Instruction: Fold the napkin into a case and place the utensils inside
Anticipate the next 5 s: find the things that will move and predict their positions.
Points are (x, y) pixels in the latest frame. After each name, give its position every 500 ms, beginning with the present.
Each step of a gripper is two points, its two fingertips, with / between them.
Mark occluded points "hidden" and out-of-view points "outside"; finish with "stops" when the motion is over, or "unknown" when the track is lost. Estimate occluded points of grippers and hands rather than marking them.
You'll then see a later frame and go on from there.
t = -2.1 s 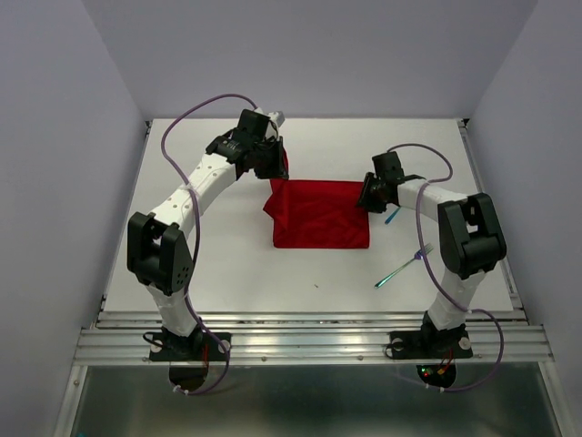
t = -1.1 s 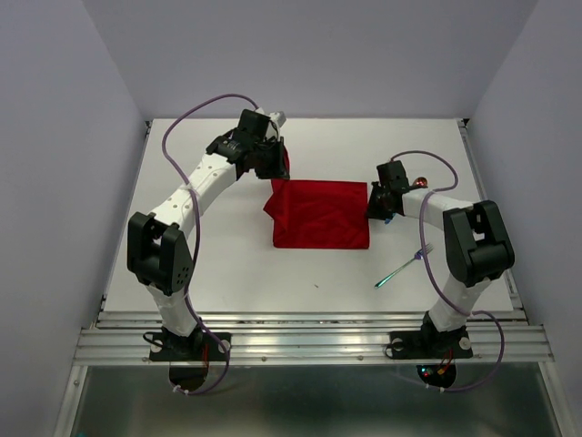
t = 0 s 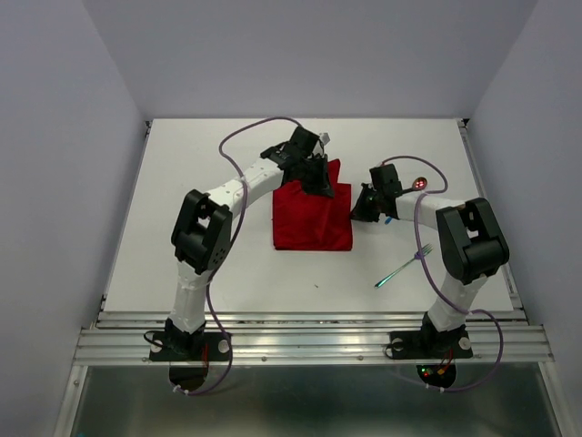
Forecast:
robot's left gripper: (334, 196)/(334, 196) (338, 205)/(338, 205) (341, 207)/(341, 207) (343, 207)/(343, 207) (342, 203)/(342, 203) (344, 197)/(344, 197) (347, 205)/(347, 205) (340, 209)/(352, 205) (330, 190)/(342, 187) (295, 214)/(306, 211) (292, 231)/(302, 228)
robot's right gripper: (350, 217)/(350, 217) (349, 217)/(349, 217) (346, 217)/(346, 217) (345, 217)/(345, 217) (346, 216)/(346, 216) (346, 216)/(346, 216) (347, 216)/(347, 216) (349, 217)/(349, 217) (366, 213)/(370, 215) (333, 214)/(338, 214) (342, 234)/(346, 235)

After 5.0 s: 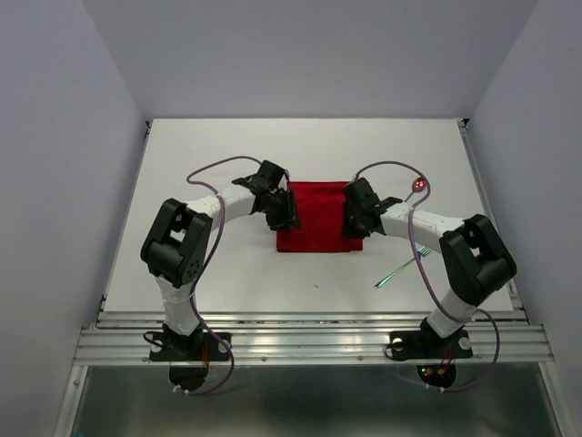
robot's left gripper: (292, 231)/(302, 228) (280, 226)/(300, 222) (267, 214)/(287, 208) (281, 213)/(287, 211) (288, 213)/(288, 213) (284, 220)/(286, 219) (277, 195)/(290, 191) (274, 198)/(287, 194) (286, 193)/(290, 192) (294, 194)/(294, 194) (289, 193)/(289, 193)
robot's right gripper: (342, 234)/(346, 235) (357, 223)/(367, 225) (358, 210)/(369, 213) (355, 208)/(355, 208) (351, 207)/(351, 207) (354, 211)/(356, 211) (353, 184)/(353, 184) (348, 191)/(349, 191) (347, 192)/(348, 192) (349, 184)/(349, 184) (351, 181)/(351, 181)

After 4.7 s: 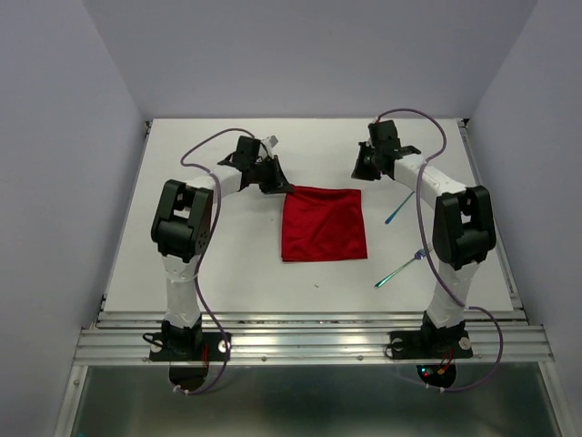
robot's left gripper: (292, 190)/(292, 190) (287, 195)/(290, 194) (270, 191)/(285, 185) (292, 228)/(292, 228) (289, 245)/(289, 245) (287, 251)/(287, 251) (284, 250)/(284, 250) (287, 258)/(287, 258) (287, 252)/(287, 252) (288, 245)/(288, 245) (288, 244)/(288, 244)
robot's right gripper: (351, 176)/(351, 176) (349, 184)/(349, 184) (349, 193)/(349, 193) (358, 218)/(358, 218) (358, 236)/(358, 236) (360, 250)/(360, 250) (360, 246)/(360, 246) (361, 250)/(361, 250) stops

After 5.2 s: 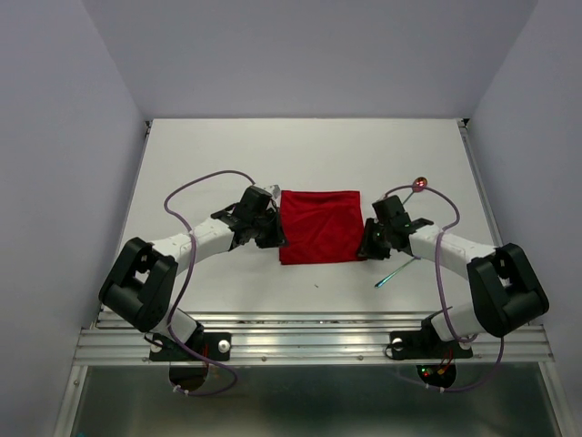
robot's left gripper: (288, 244)/(288, 244) (288, 244)/(288, 244) (288, 244)/(288, 244) (288, 244)/(288, 244) (283, 244)/(283, 244) (273, 249)/(273, 249) (279, 251)/(279, 251) stops
robot's right gripper: (356, 254)/(361, 255) (357, 253)/(362, 255) (357, 255)/(364, 257) (359, 256)/(360, 256) (360, 256)/(361, 256) (359, 254)/(363, 255) (357, 253)/(363, 254) (357, 254)/(363, 256) (358, 249)/(365, 251) (360, 249)/(363, 250) (358, 240)/(358, 240)

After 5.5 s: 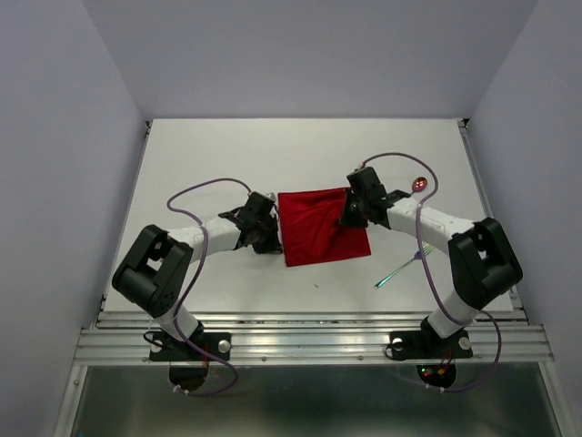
robot's left gripper: (282, 251)/(282, 251) (280, 244)/(280, 244) (278, 246)/(278, 246) (278, 246)/(278, 246) (278, 241)/(278, 241) (287, 197)/(301, 196) (289, 196)/(301, 195) (291, 199)/(301, 199) (297, 198)/(297, 198) (292, 194)/(292, 194) (289, 196)/(296, 195)
robot's right gripper: (339, 223)/(339, 223) (314, 205)/(314, 205) (306, 204)/(306, 204) (300, 200)/(306, 201) (306, 194)/(313, 195) (342, 200)/(348, 202) stops

